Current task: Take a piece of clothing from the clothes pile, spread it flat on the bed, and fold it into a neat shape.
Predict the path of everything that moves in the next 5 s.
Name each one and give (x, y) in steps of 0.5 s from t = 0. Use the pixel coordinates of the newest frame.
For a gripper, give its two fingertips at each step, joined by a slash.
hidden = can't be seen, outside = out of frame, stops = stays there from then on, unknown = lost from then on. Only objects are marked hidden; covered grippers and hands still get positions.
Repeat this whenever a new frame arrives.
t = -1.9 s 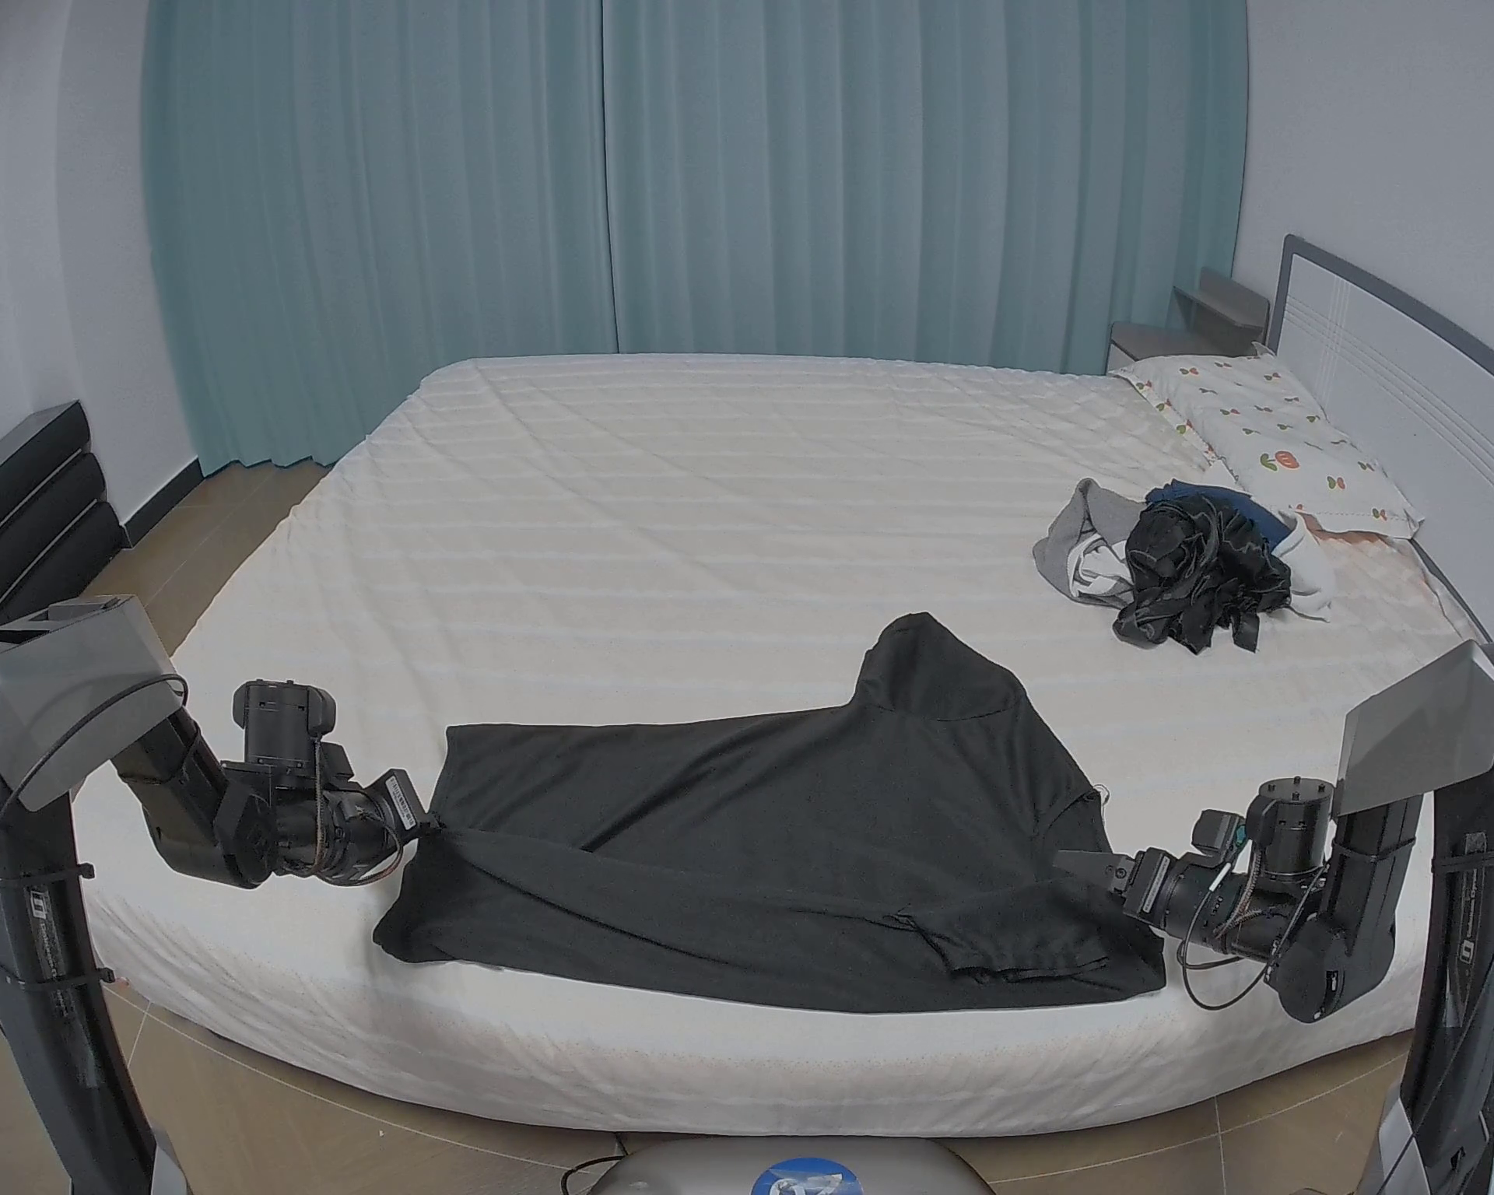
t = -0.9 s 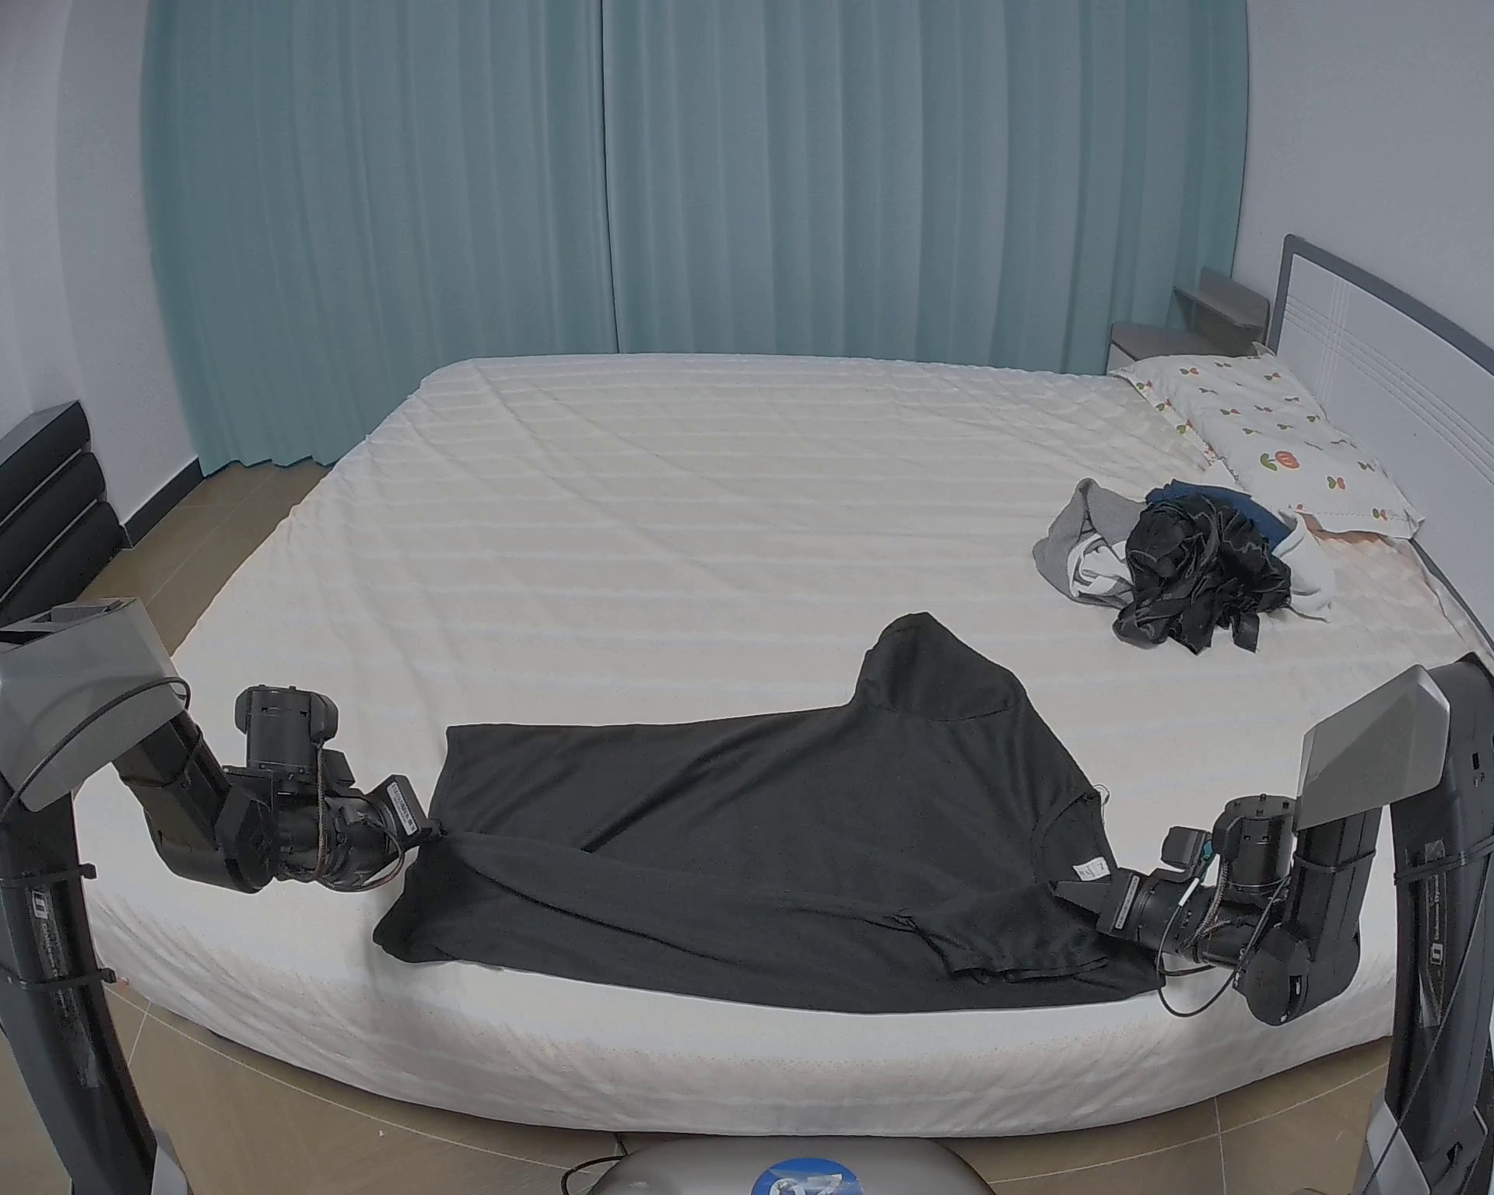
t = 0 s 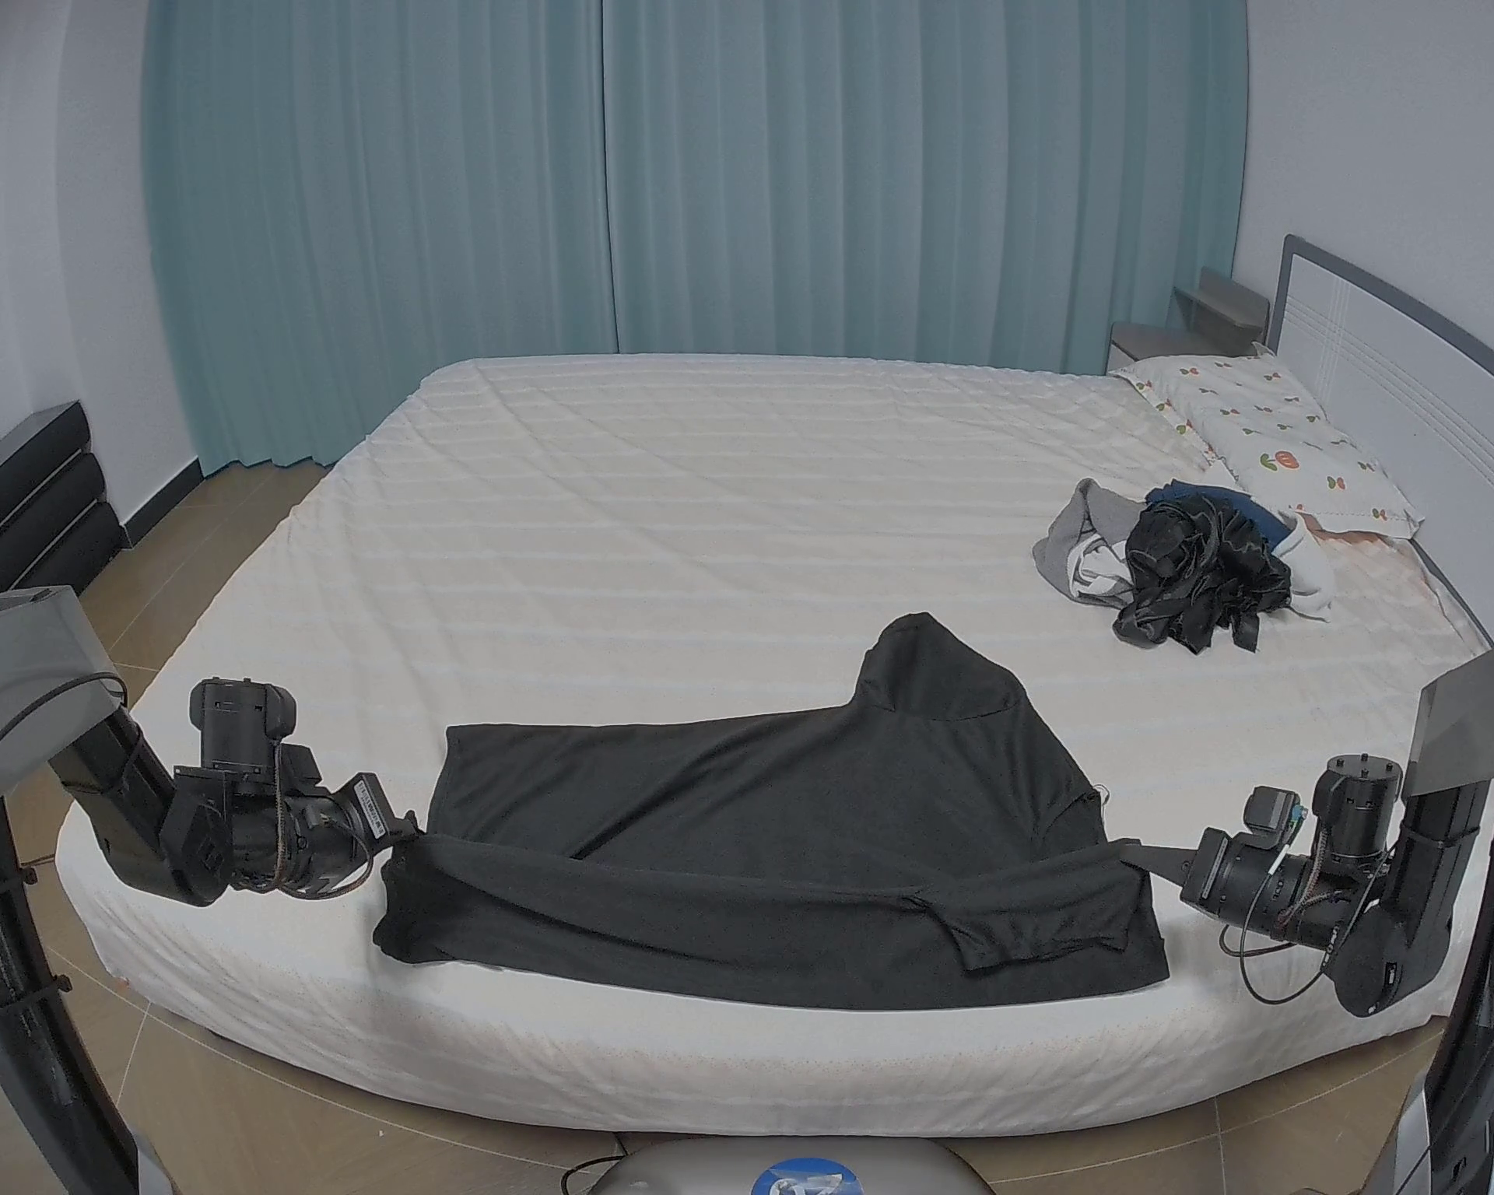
black T-shirt: (801, 845) (801, 844) (801, 843) (801, 843) (801, 841) (801, 840) (801, 840) (812, 858) (826, 881) (840, 903) (838, 910)
robot's left gripper: (405, 832)/(409, 829) (391, 829)/(395, 827) (386, 871)/(390, 869) (396, 851)/(399, 847) (422, 847)/(426, 844) (425, 872)/(456, 844) (385, 869)/(446, 803) (362, 847)/(412, 771) (364, 846)/(411, 766) (388, 820)/(434, 737) (432, 778)/(491, 710)
robot's right gripper: (1131, 844)/(1134, 845) (1152, 834)/(1154, 836) (1164, 843)/(1166, 844) (1150, 830)/(1152, 831) (1113, 822)/(1115, 823) (1095, 837)/(1102, 841) (1100, 807)/(1143, 845) stops

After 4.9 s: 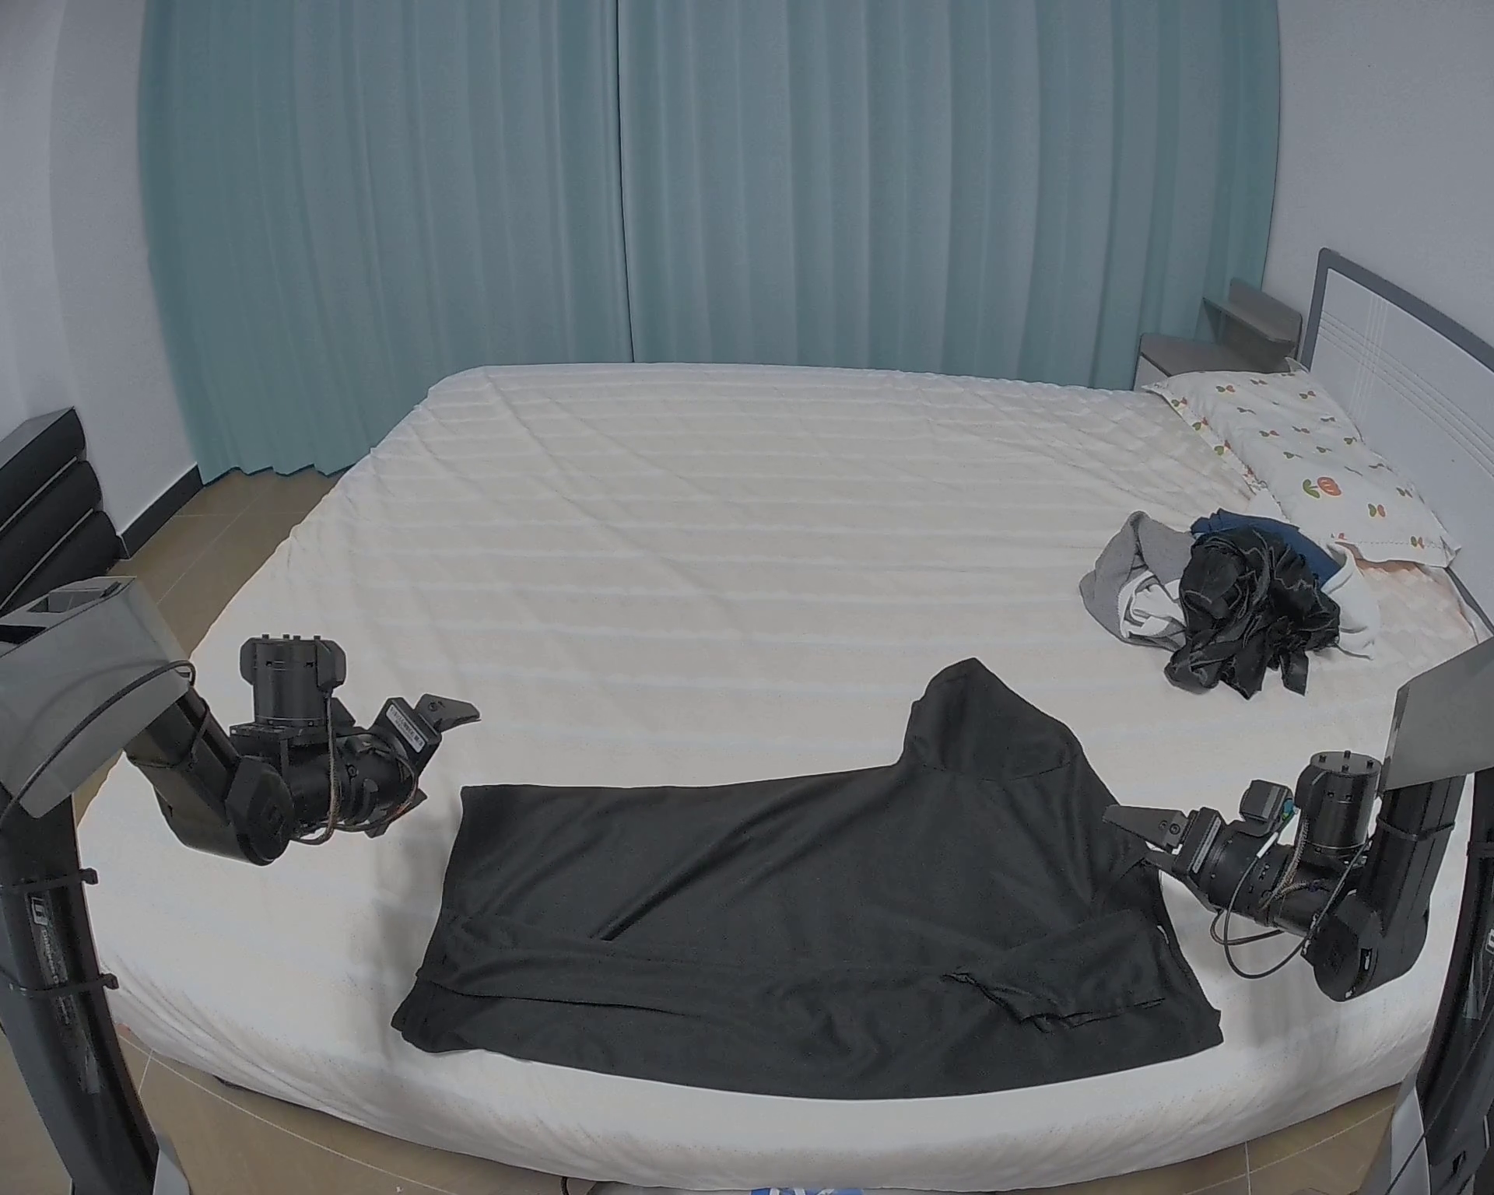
black T-shirt: (838, 910) (838, 908) (838, 906) (838, 906) (835, 904) (833, 903) (833, 903) (833, 903) (831, 899) (819, 892) (813, 893)
robot's left gripper: (427, 784)/(481, 710) (441, 780)/(507, 726) (461, 793)/(523, 745) (484, 778)/(488, 775) (469, 758)/(472, 754) (464, 757)/(468, 754) (463, 757)/(466, 754) (462, 758)/(466, 754) (454, 749)/(457, 745) (436, 723)/(439, 719) (436, 735)/(439, 731)
robot's right gripper: (1112, 807)/(1153, 849) (1109, 810)/(1150, 852) (1109, 810)/(1150, 852) (1098, 766)/(1142, 808) (1050, 722)/(1103, 763) (1036, 675)/(1094, 714) (1024, 679)/(1084, 716) (1055, 713)/(1059, 715) (1074, 686)/(1078, 688) (1090, 680)/(1093, 682) (1106, 705)/(1109, 707)

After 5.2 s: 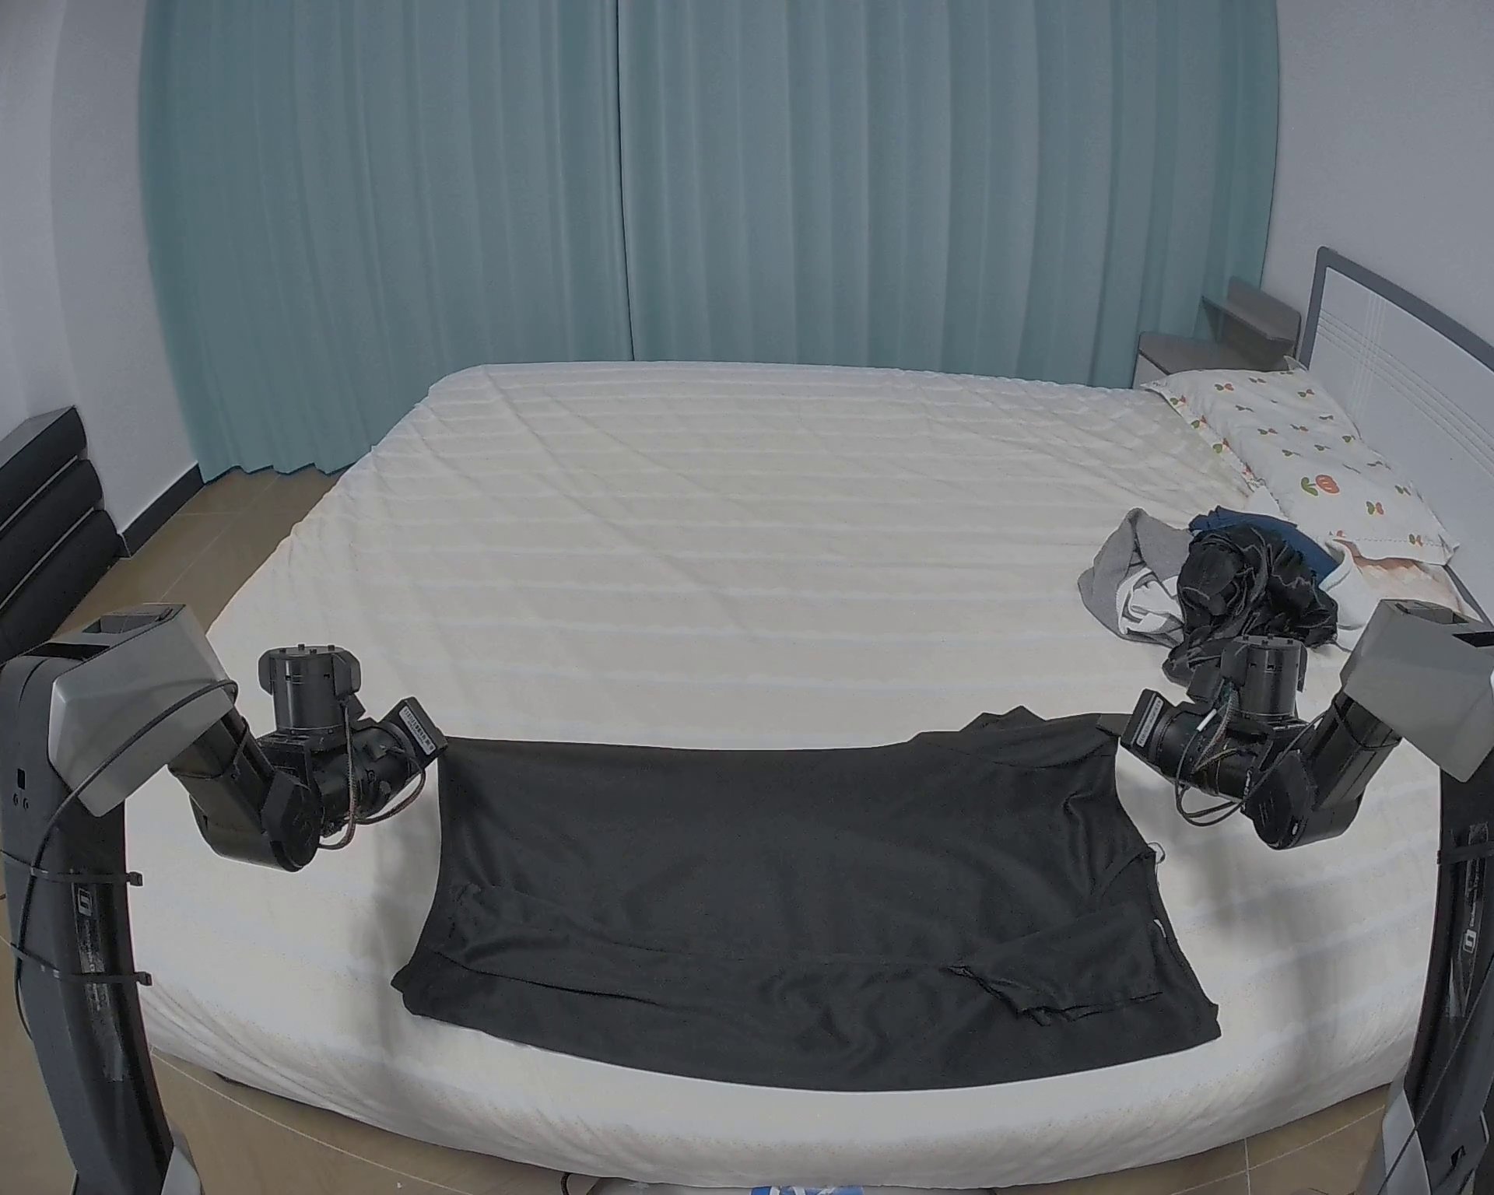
black T-shirt: (812, 896) (812, 910) (814, 928) (815, 941) stops
robot's left gripper: (434, 739)/(438, 736) (427, 756)/(431, 753) (421, 806)/(426, 804) (415, 853)/(420, 852) (416, 885)/(420, 884) (396, 905)/(439, 896) (345, 887)/(421, 847) (389, 848)/(446, 776) (407, 866)/(463, 796) stops
robot's right gripper: (1109, 718)/(1112, 720) (1120, 746)/(1123, 749) (1129, 806)/(1132, 808) (1142, 862)/(1144, 863) (1144, 888)/(1147, 888) (1130, 888)/(1158, 896) (1142, 818)/(1192, 846) (1079, 812)/(1130, 840) (1062, 840)/(1106, 863) (1094, 868)/(1097, 869) (1111, 885)/(1114, 886)

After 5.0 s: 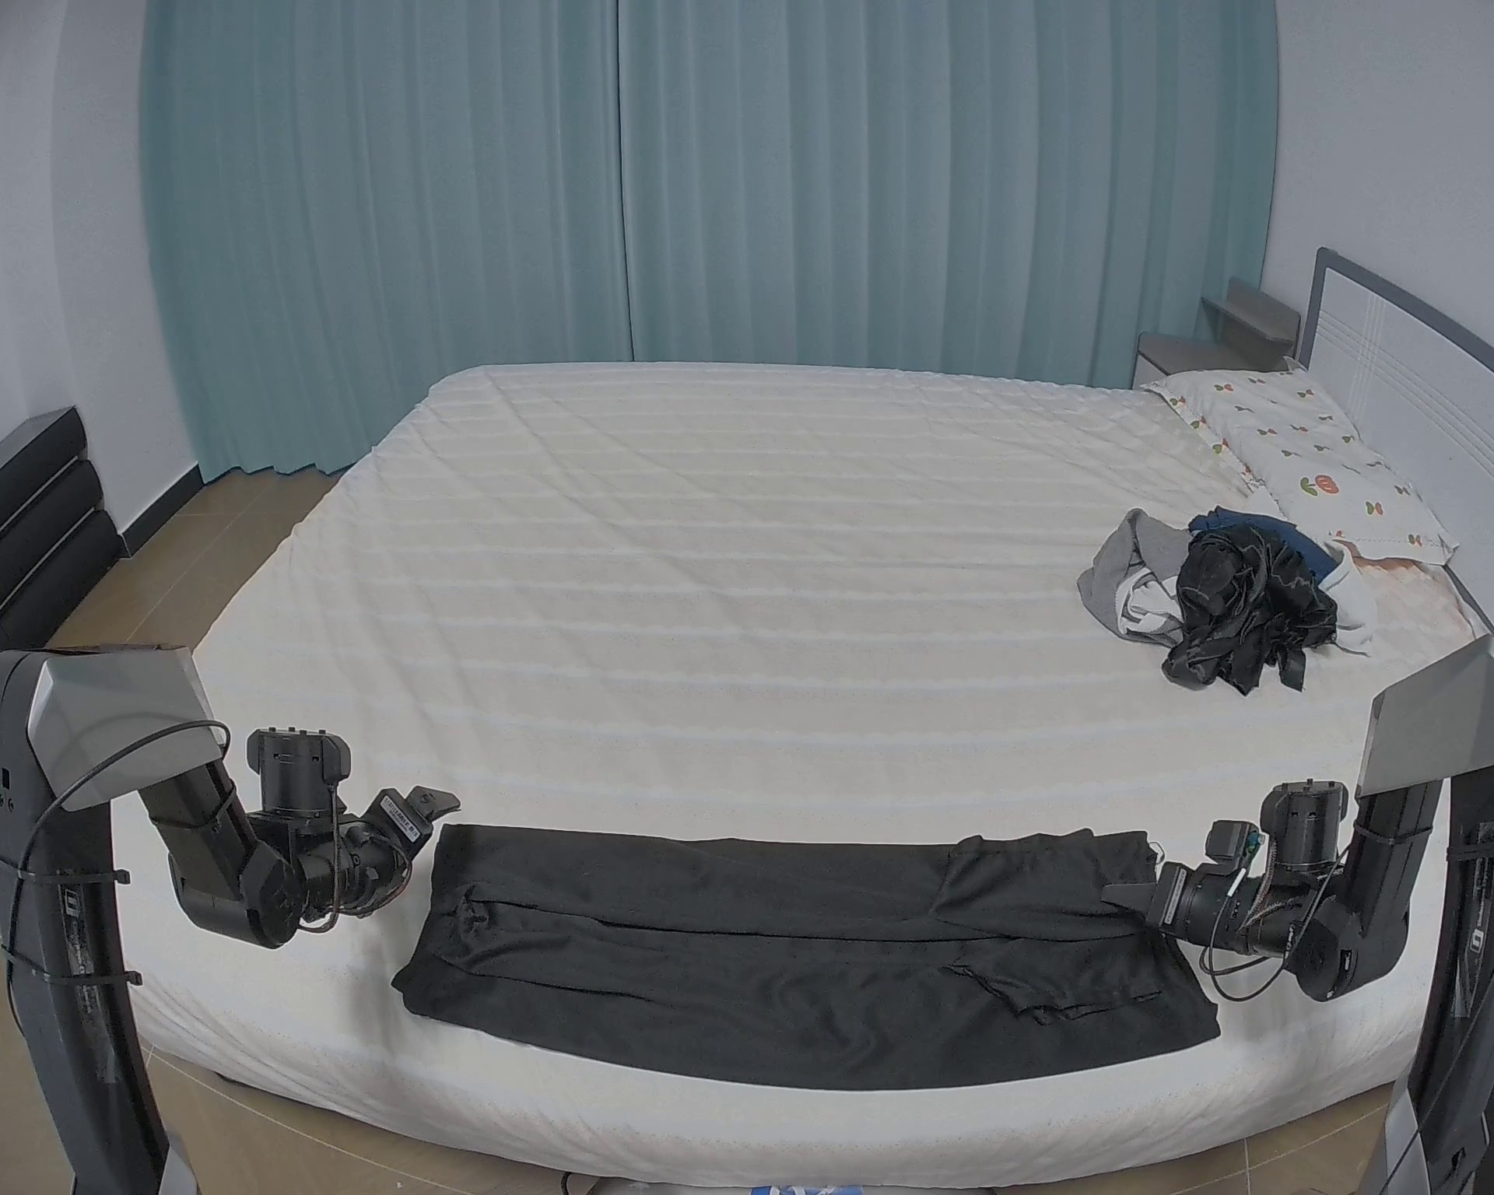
black T-shirt: (812, 950) (812, 950) (812, 950) (812, 950) (812, 950) (812, 950) (812, 949) (812, 945) (812, 942) (811, 928) (810, 909)
robot's left gripper: (398, 871)/(453, 802) (397, 871)/(452, 801) (407, 833)/(467, 766) (433, 845)/(490, 792) (440, 817)/(443, 814) (438, 820)/(441, 817) (438, 820)/(441, 817) (438, 812)/(441, 808) (412, 847)/(468, 783) (400, 881)/(457, 813) (400, 926)/(471, 876)
robot's right gripper: (1111, 885)/(1114, 886) (1120, 892)/(1127, 896) (1127, 851)/(1178, 876) (1146, 830)/(1193, 860) (1134, 816)/(1178, 854) (1129, 838)/(1146, 852) (1143, 839)/(1145, 841) (1159, 820)/(1161, 823) (1142, 802)/(1181, 839) stops

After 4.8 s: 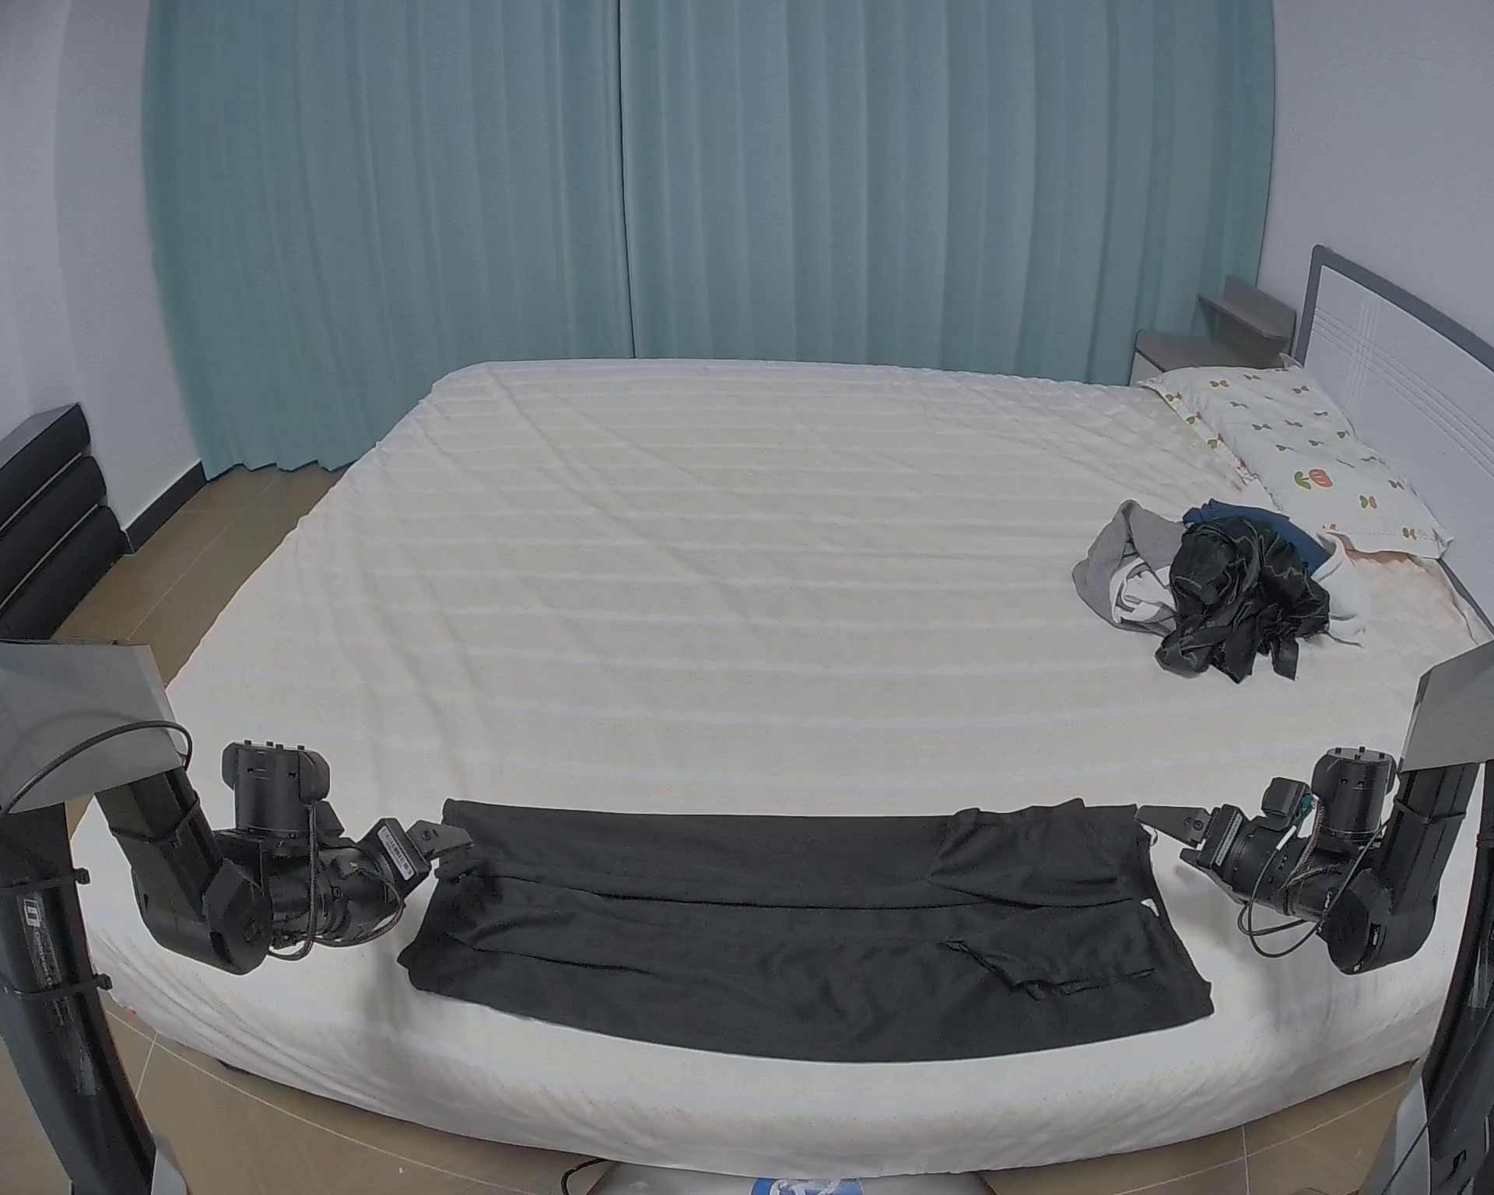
black T-shirt: (810, 920) (810, 894) stops
robot's left gripper: (400, 902)/(466, 845) (403, 935)/(475, 886) (419, 943)/(424, 941) (408, 951)/(420, 946) (356, 885)/(430, 836) (431, 857)/(503, 808) (444, 875)/(508, 834) (446, 845)/(450, 843) (435, 838)/(439, 835) stops
robot's right gripper: (1145, 806)/(1188, 847) (1140, 810)/(1183, 850) (1137, 816)/(1180, 855) (1135, 817)/(1179, 856) (1135, 815)/(1179, 854) (1124, 822)/(1168, 860) (1123, 824)/(1168, 861) (1124, 822)/(1168, 860) (1125, 821)/(1169, 858) (1125, 824)/(1169, 862) (1091, 841)/(1139, 875)

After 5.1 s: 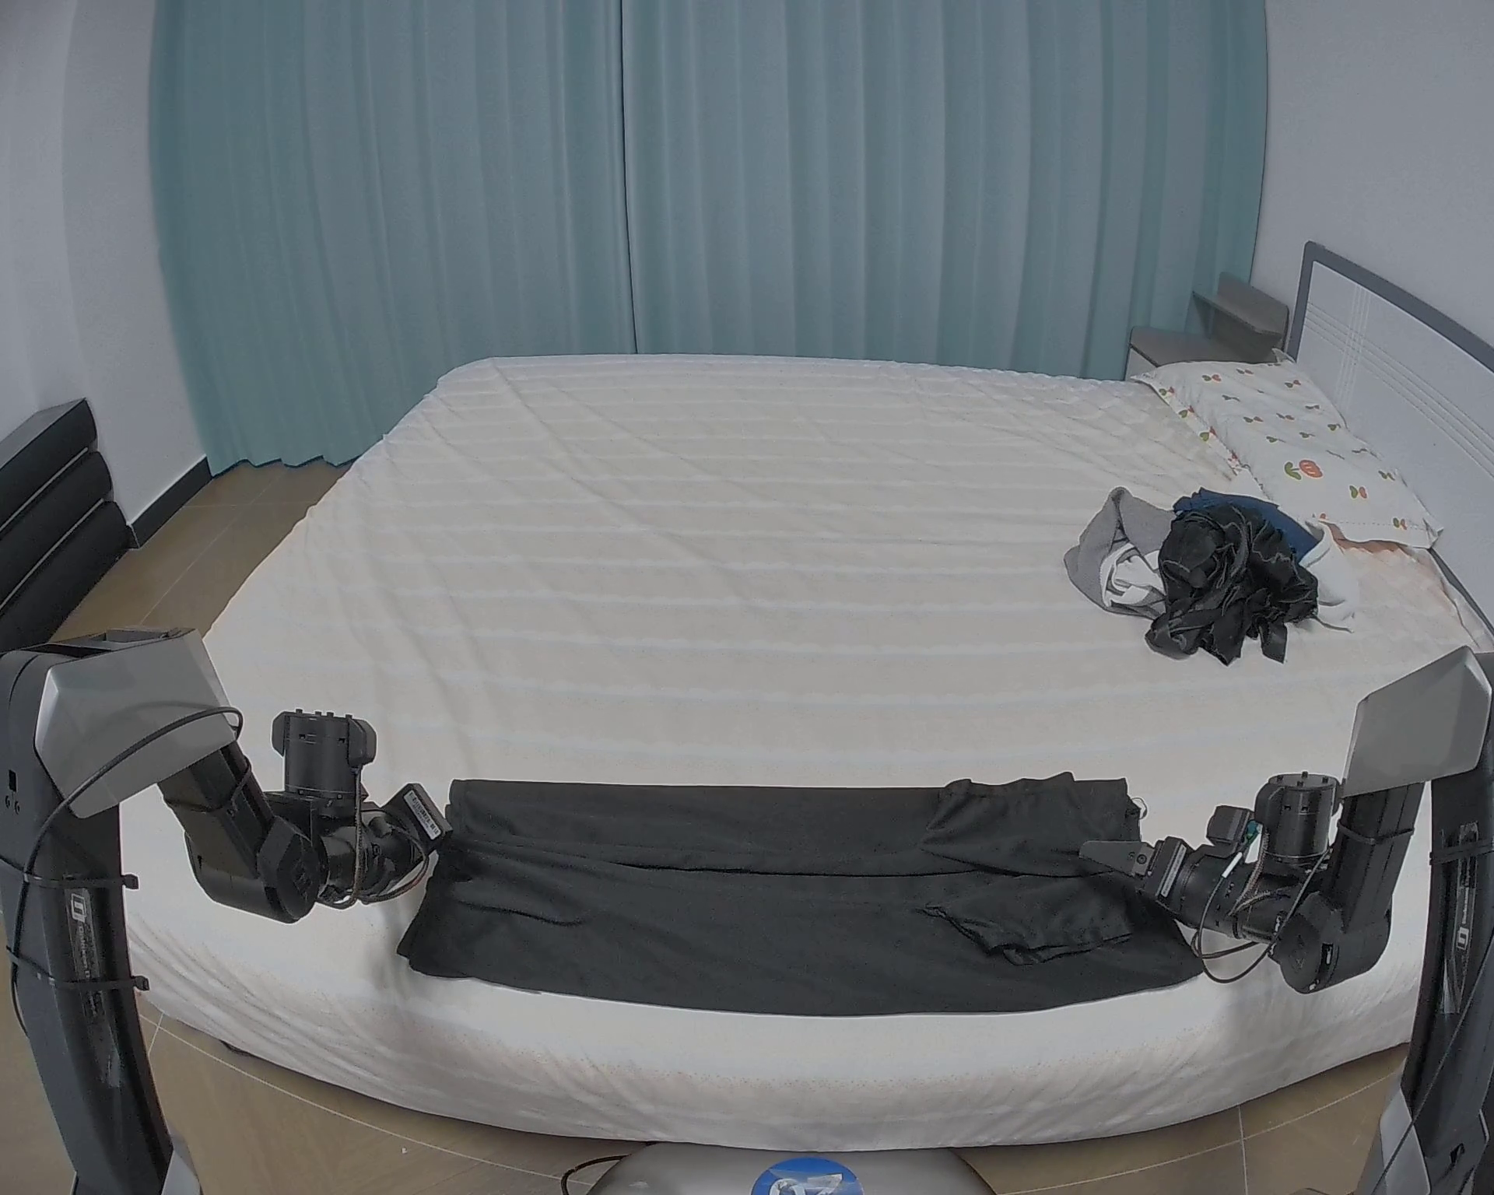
black T-shirt: (808, 887) (808, 887) (808, 887) (808, 887) (808, 887) (808, 887) (808, 887) (805, 887) (800, 884) (796, 875) (798, 857)
robot's left gripper: (434, 835)/(438, 832) (435, 837)/(439, 834) (436, 843)/(440, 840) (407, 864)/(465, 810) (402, 837)/(472, 788) (439, 859)/(521, 844) (454, 855)/(520, 842) (474, 848)/(480, 847) (452, 827)/(458, 826) (455, 813)/(460, 811) (478, 784)/(484, 781)
robot's right gripper: (1088, 842)/(1136, 875) (1118, 864)/(1121, 866) (1128, 846)/(1130, 848) (1112, 824)/(1158, 856) (1134, 800)/(1177, 838) (1124, 807)/(1168, 845) (1123, 808)/(1168, 846) (1124, 808)/(1168, 845) (1127, 803)/(1171, 841) stops

